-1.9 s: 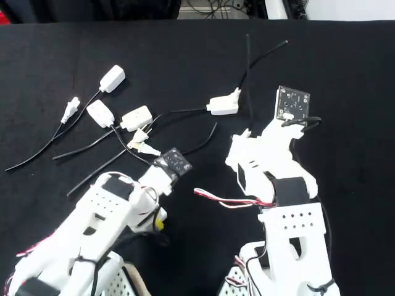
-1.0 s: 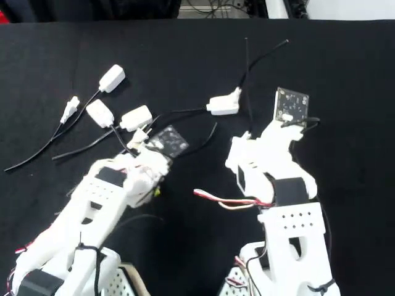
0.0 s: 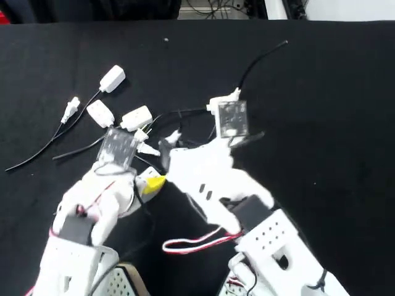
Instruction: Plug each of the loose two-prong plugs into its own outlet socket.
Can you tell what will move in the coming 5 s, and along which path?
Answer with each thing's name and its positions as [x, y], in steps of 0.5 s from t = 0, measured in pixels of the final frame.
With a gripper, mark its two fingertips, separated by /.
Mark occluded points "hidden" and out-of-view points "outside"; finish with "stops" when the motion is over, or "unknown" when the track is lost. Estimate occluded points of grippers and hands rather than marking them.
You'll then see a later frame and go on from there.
white two-prong plug with black cord: [173, 138] [163, 154] [163, 160] [163, 166] [157, 174] [156, 174] hidden hidden hidden hidden hidden
left gripper: [165, 177]/[125, 155] [157, 174]/[120, 159] [157, 175]/[118, 161] [126, 194]/[94, 178] [101, 200]/[67, 191] stops
right gripper: [162, 140]/[176, 139] [153, 155]/[167, 154] [155, 161]/[168, 158] [157, 168]/[168, 163] [153, 178]/[163, 170] [151, 178]/[161, 170] [151, 175]/[160, 167] [149, 173]/[158, 165] [148, 175]/[157, 167] [147, 177]/[157, 169] [148, 179]/[158, 171]

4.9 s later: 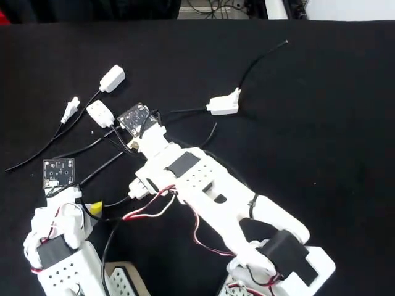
white outlet socket with black cord: [143, 185] [144, 186] [144, 186] [144, 186] [162, 184] [191, 176] [219, 153] [241, 130] [240, 132] [240, 134] [239, 135]
left gripper: [102, 202]/[68, 192] [102, 202]/[68, 192] [102, 202]/[68, 192] [102, 201]/[68, 192] [83, 167]/[48, 174] [86, 171]/[51, 176] [91, 180]/[56, 180] [95, 187]/[60, 183] [95, 185]/[59, 182] [95, 151]/[56, 165] [108, 123]/[70, 131]
right gripper: [148, 178]/[158, 170] [149, 181]/[159, 173] [149, 181]/[159, 173] [149, 181]/[159, 173] [166, 178]/[177, 171] [196, 169]/[207, 163] [224, 145]/[236, 141] [247, 121]/[260, 119] [242, 122]/[259, 121] [229, 129]/[256, 122] [228, 133]/[256, 124]

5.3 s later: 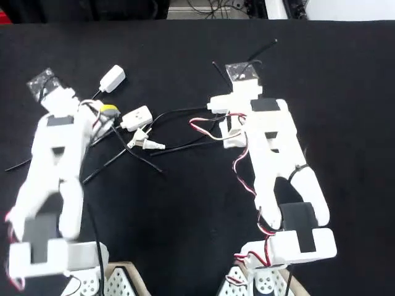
white outlet socket with black cord: [101, 113] [101, 114] [95, 119] [98, 124] [110, 150] [126, 192] [130, 203] stops
left gripper: [117, 109]/[80, 110] [115, 105]/[85, 118] [106, 114]/[84, 123] [109, 125]/[90, 122] [119, 157]/[102, 144] [130, 203]/[118, 186] [134, 216]/[121, 197] [105, 197]/[82, 183] [102, 202]/[75, 190] [103, 206]/[75, 195] [101, 204]/[73, 195]
right gripper: [228, 135]/[256, 126] [228, 136]/[256, 127] [228, 136]/[256, 128] [228, 136]/[256, 128] [228, 136]/[256, 128] [228, 137]/[256, 128] [228, 136]/[257, 128] [180, 149]/[205, 141] [153, 151]/[171, 140] [144, 152]/[160, 139] [141, 154]/[158, 142]

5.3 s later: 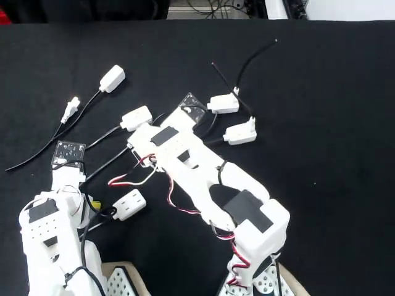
right gripper: [140, 156]/[157, 143] [149, 153]/[159, 137] [146, 154]/[155, 139] [146, 155]/[155, 143] [153, 164]/[162, 154] [167, 181]/[175, 172] [181, 197]/[189, 189] [179, 197]/[188, 189] [181, 199]/[189, 191] [181, 203]/[191, 195] [183, 199]/[193, 191]

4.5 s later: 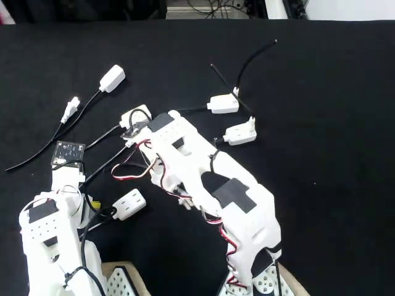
white two-prong plug with black cord: [186, 201] [188, 196] [189, 166] [167, 141] [165, 132] [151, 149] [150, 159] [166, 146] [159, 180] hidden hidden
white two-prong plug with black cord: [136, 136] [136, 136] [136, 136] [138, 136] [152, 118] [155, 112] stops
white socket and plug pair with black cords: [225, 103] [225, 103] [225, 103] [225, 103] [234, 100] [238, 100] stops
left gripper: [101, 203]/[72, 195] [101, 203]/[72, 195] [101, 203]/[72, 195] [102, 201]/[75, 192] [118, 173]/[88, 162] [164, 157]/[131, 143] [154, 148]/[120, 141] [149, 174]/[114, 160] [99, 194]/[69, 187] [93, 200]/[68, 191] [93, 200]/[68, 191]
right gripper: [181, 203]/[191, 195] [183, 199]/[193, 191] [183, 166]/[195, 161] [160, 149]/[173, 143] [162, 134]/[174, 129] [147, 152]/[159, 146] [144, 164]/[156, 157] [160, 151]/[172, 145] [152, 185]/[164, 177] [135, 199]/[144, 190] [133, 198]/[142, 189]

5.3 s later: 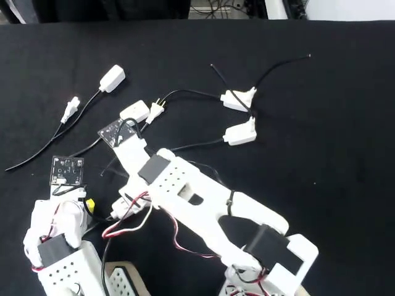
right gripper: [133, 197]/[141, 187] [133, 198]/[142, 189] [135, 199]/[143, 190] [135, 200]/[144, 191] [135, 199]/[144, 190] [135, 198]/[144, 189] [135, 198]/[144, 189] [136, 198]/[144, 189] [132, 202]/[141, 193] [131, 204]/[139, 195] [129, 204]/[138, 195]

